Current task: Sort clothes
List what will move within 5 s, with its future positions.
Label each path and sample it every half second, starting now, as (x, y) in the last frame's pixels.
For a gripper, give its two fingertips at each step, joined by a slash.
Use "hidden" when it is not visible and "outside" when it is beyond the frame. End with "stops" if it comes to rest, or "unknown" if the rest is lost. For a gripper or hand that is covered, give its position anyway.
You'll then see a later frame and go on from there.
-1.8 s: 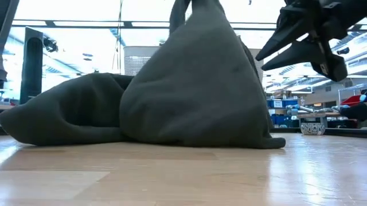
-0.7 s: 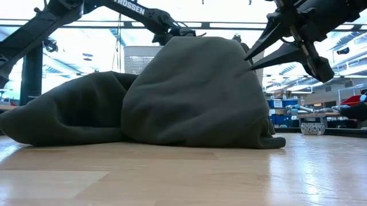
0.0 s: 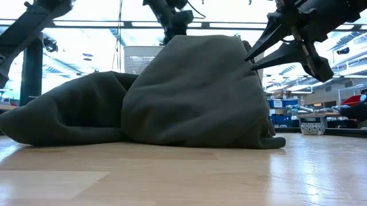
dark green hoodie: (159, 100) (159, 100) (159, 100) (159, 100) (159, 100) (159, 100) (159, 100) (159, 101) (161, 96) (163, 75) (178, 71)
robot's left gripper: (188, 52)/(191, 49) (171, 14)/(174, 7) outside (137, 1)/outside (116, 52)/(122, 44) (119, 68)/(125, 58) (112, 77)/(118, 68) (110, 87)/(116, 79) (118, 89)/(118, 89) (147, 9)/(147, 9) outside
robot's right gripper: (246, 62)/(251, 70) (259, 48)/(263, 57) (279, 32)/(281, 42) (291, 27)/(292, 37) (287, 37)/(293, 60) (259, 51)/(267, 71) (253, 78)/(265, 95) (231, 96)/(242, 111) (228, 83)/(228, 84) outside outside

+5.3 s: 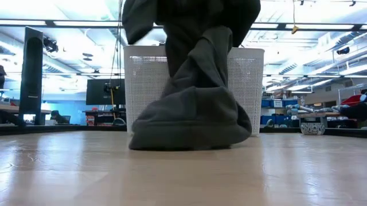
dark green hoodie: (192, 73) (193, 84) (194, 94) (193, 96) (193, 95) (193, 95) (193, 95) (193, 95) (193, 95) (192, 95) (190, 94)
robot's left gripper: outside outside (177, 42)/(177, 42) (174, 76)/(174, 76) (174, 69)/(177, 67) (173, 44)/(176, 39) (163, 12)/(166, 5) (168, 18)/(173, 8) (156, 67)/(163, 57) (142, 97)/(148, 90) (147, 116)/(152, 110)
robot's right gripper: outside outside (194, 39)/(195, 39) (186, 84)/(187, 84) (191, 65)/(195, 69) (208, 32)/(213, 41) outside/(234, 9) (249, 16)/(252, 28) (254, 72)/(261, 85) (238, 82)/(248, 97) (227, 118)/(234, 128)

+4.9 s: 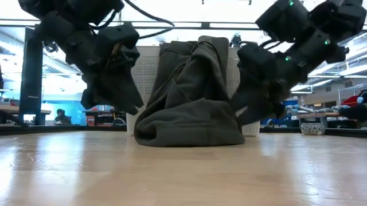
dark green hoodie: (192, 96) (182, 88) (183, 61) (186, 52) (193, 53) (197, 58) (196, 79) (194, 93) stops
robot's left gripper: (146, 111)/(151, 105) (168, 93)/(173, 83) (179, 14)/(180, 6) outside outside (143, 16)/(146, 14) (138, 31)/(140, 30) (141, 40)/(143, 38) (142, 39)/(143, 36) (143, 37)/(145, 34) (146, 28)/(147, 24)
robot's right gripper: (226, 111)/(234, 122) (203, 92)/(204, 93) (184, 4)/(184, 5) outside outside outside (190, 23)/(191, 24) (177, 94)/(177, 94) (174, 80)/(177, 83) (188, 20)/(194, 30) outside/(222, 2)

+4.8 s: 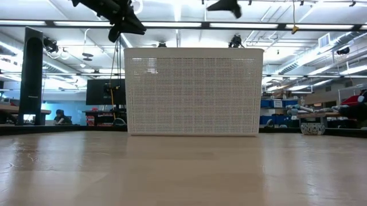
robot's left gripper: (146, 32)/(148, 29) (144, 1)/outside (132, 1)/outside (122, 50)/(120, 45) (117, 50)/(114, 46) (115, 47)/(112, 43) (109, 40)/(105, 35) (109, 42)/(106, 38) (101, 46)/(98, 42) (99, 55)/(96, 52) (98, 50)/(95, 47)
robot's right gripper: outside/(207, 9) outside/(240, 2) (267, 1)/(261, 19) (275, 37)/(268, 54) (276, 54)/(269, 70) (280, 62)/(274, 74) (286, 55)/(278, 66) (293, 52)/(284, 64) (297, 45)/(287, 59) (298, 47)/(288, 61) (296, 62)/(287, 71)

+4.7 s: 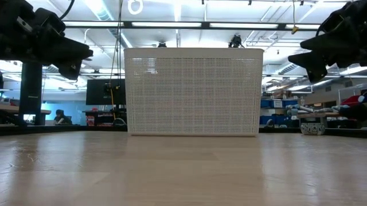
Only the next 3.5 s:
robot's right gripper: (299, 49)/(288, 61) (294, 64)/(285, 72) (284, 71)/(280, 76) (282, 61)/(278, 67) stops

